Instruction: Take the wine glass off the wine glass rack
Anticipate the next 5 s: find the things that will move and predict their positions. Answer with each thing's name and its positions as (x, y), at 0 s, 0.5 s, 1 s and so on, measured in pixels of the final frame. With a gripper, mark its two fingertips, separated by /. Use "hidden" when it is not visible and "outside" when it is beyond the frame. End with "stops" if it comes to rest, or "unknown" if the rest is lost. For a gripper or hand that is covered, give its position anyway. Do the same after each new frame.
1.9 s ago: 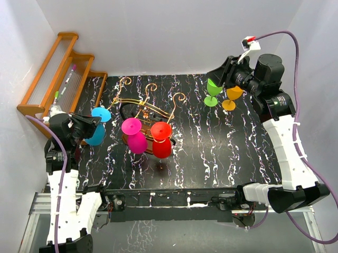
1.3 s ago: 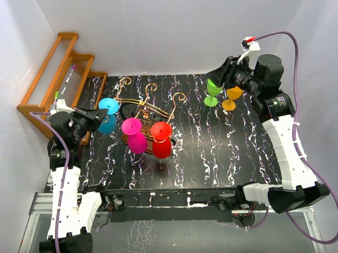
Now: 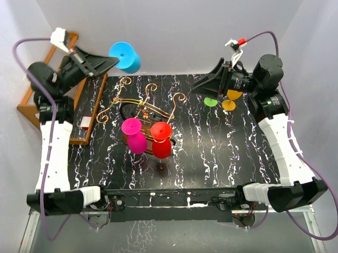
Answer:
blue wine glass: (126, 58) (173, 76) (182, 85) (183, 88) (184, 83) (206, 75) (198, 73) (189, 75) (199, 74) (196, 76) (195, 88)
robot's left gripper: (119, 59)/(119, 59) (169, 76)/(169, 76) (177, 85)/(177, 85) (178, 90)/(178, 90) (172, 90)/(177, 92) (158, 92)/(165, 91) (172, 96)/(176, 90) (171, 94)/(175, 89) (168, 99)/(173, 94) (170, 97)/(174, 92) (171, 95)/(172, 94)
robot's right gripper: (192, 89)/(193, 85) (188, 98)/(187, 93) (182, 98)/(184, 95) (182, 97)/(183, 94) (182, 94)/(182, 93) (200, 107)/(200, 106) (184, 101)/(184, 100) (177, 101)/(177, 100) (183, 98)/(184, 97) (177, 100)/(177, 100) (175, 100)/(177, 98)

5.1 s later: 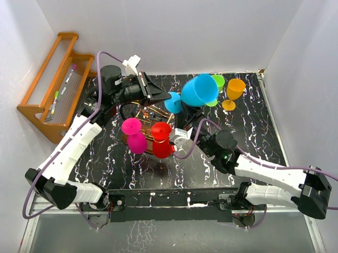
blue wine glass: (195, 92) (174, 91) (158, 92) (162, 97) (167, 96) (176, 94) (193, 85) (207, 87) (208, 103) (208, 108) (208, 108)
robot's left gripper: (170, 95)/(170, 95) (136, 83)/(137, 83) (124, 91)/(124, 91) (131, 93)/(132, 93) (137, 90)/(138, 90) (145, 89)/(146, 89) (123, 93)/(135, 89) (112, 99)/(125, 96) (118, 109)/(130, 107) (120, 113)/(132, 111) (118, 115)/(130, 113)
robot's right gripper: (174, 104)/(179, 98) (197, 107)/(202, 103) (196, 79)/(202, 77) (192, 89)/(196, 84) (189, 90)/(192, 86) (183, 91)/(184, 89) (202, 77)/(203, 77) (218, 90)/(219, 90) (217, 104)/(218, 104) (216, 105)/(219, 105) (217, 95)/(221, 95)

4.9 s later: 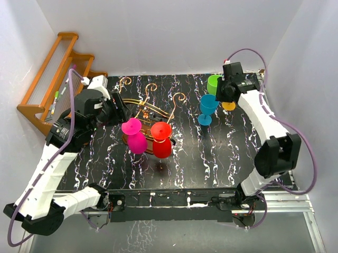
pink wine glass: (135, 137) (136, 137) (137, 137) (138, 137) (138, 138) (136, 139) (131, 139) (131, 139) (131, 138) (130, 138) (120, 136)
red wine glass: (162, 141) (162, 141) (162, 141) (163, 142) (176, 143) (199, 142) (202, 140) stops
robot's left gripper: (119, 114)/(130, 111) (123, 121)/(134, 117) (122, 126)/(133, 122) (120, 129)/(131, 125) (119, 131)/(130, 127) (124, 127)/(135, 123) (124, 123)/(135, 119) (114, 133)/(125, 129) (112, 142)/(124, 134) (117, 135)/(129, 127) (123, 128)/(125, 127)
robot's right gripper: (217, 100)/(220, 100) (213, 87)/(218, 87) (210, 89)/(214, 88) stops

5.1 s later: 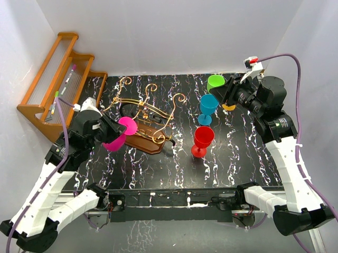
pink wine glass: (118, 135) (122, 133) (126, 130) (131, 127) (139, 126) (142, 110) (165, 100) (183, 91) (184, 91) (184, 87) (193, 79)
robot's left gripper: (124, 127)/(124, 127) (123, 126)/(124, 126) (125, 124)/(126, 123) (135, 120)/(136, 120) (141, 121)/(142, 121) (142, 105)/(143, 105) (170, 85)/(170, 85) (178, 91)/(179, 91) (179, 90)/(179, 91) (180, 91)/(180, 92) (176, 91)/(180, 91)
robot's right gripper: (210, 89)/(215, 88) (211, 90)/(215, 89) (212, 90)/(216, 89) (212, 90)/(216, 88) (212, 90)/(216, 89) (208, 91)/(212, 90) (195, 107)/(196, 101) (195, 107)/(194, 101) (192, 105)/(191, 100) (184, 101)/(183, 97) (184, 91)/(185, 91)

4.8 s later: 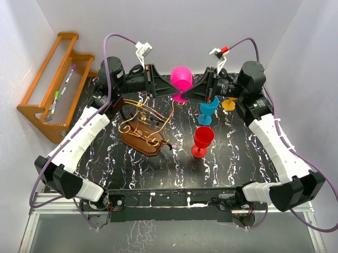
pink wine glass: (182, 83) (208, 74) (202, 77) (198, 81) (168, 74) (153, 86) (158, 96) (167, 98) (176, 89) (214, 67) (239, 87)
robot's left gripper: (179, 90)/(180, 91) (172, 94)/(177, 90) (179, 103)/(182, 94) (179, 101)/(180, 100) (149, 84)/(150, 84) (121, 90)/(122, 90) (132, 95)/(132, 95) (141, 95)/(142, 95) (141, 91)/(152, 92) (110, 90)/(125, 86) (121, 91)/(136, 89)
robot's right gripper: (181, 95)/(181, 94) (194, 97)/(195, 96) (186, 102)/(187, 101) (179, 103)/(181, 101) (194, 111)/(203, 104) (198, 88)/(207, 85) (186, 97)/(190, 91) (185, 95)/(189, 90) (188, 87)/(189, 87) (230, 68)/(231, 68) (250, 91)/(251, 92)

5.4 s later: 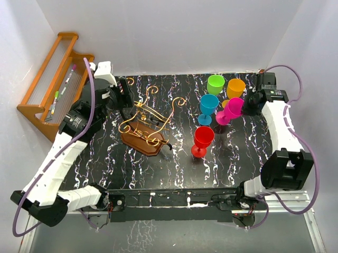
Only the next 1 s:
robot's left gripper: (117, 95)/(132, 93) (108, 100)/(123, 98) (96, 106)/(112, 103)
robot's right gripper: (242, 112)/(242, 113) (235, 115)/(238, 116) (234, 98)/(247, 104)

